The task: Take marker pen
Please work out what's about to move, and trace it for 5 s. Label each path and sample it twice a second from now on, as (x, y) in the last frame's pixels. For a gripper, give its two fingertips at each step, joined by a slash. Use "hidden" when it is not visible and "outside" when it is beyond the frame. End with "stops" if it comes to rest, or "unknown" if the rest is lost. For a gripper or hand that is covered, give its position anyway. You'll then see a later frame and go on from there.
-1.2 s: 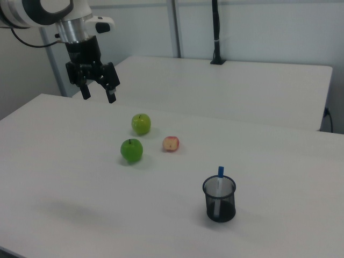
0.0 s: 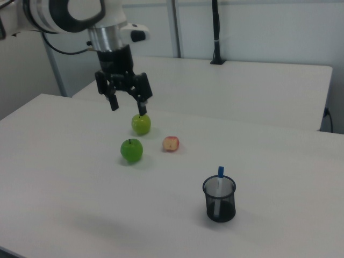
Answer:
blue and white marker pen: (219, 193) (219, 193) (219, 193) (219, 193) (219, 193) (219, 193) (219, 193) (220, 181) (221, 157) (197, 143) (165, 139)
gripper: (142, 113)/(117, 109) (183, 125)/(157, 119) (215, 146)/(189, 140) (229, 162)/(204, 157) (232, 171)/(213, 167) (228, 174)/(218, 172) (225, 174)/(221, 174) (227, 172)/(222, 171) (228, 142)/(223, 141) (220, 118)/(215, 117) (167, 120)/(163, 119)

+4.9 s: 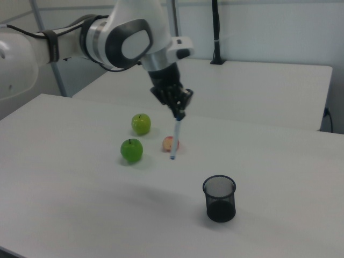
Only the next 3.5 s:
blue and white marker pen: (176, 135) (133, 151) (90, 166) (98, 175) (113, 183) (128, 191) (144, 196) (156, 199)
gripper: (184, 117)/(180, 116) (127, 130)/(123, 129) (95, 151)/(91, 150) (97, 158)/(93, 157) (103, 157)/(88, 153) (106, 153)/(86, 148) (108, 121)/(88, 116) (106, 107)/(86, 102)

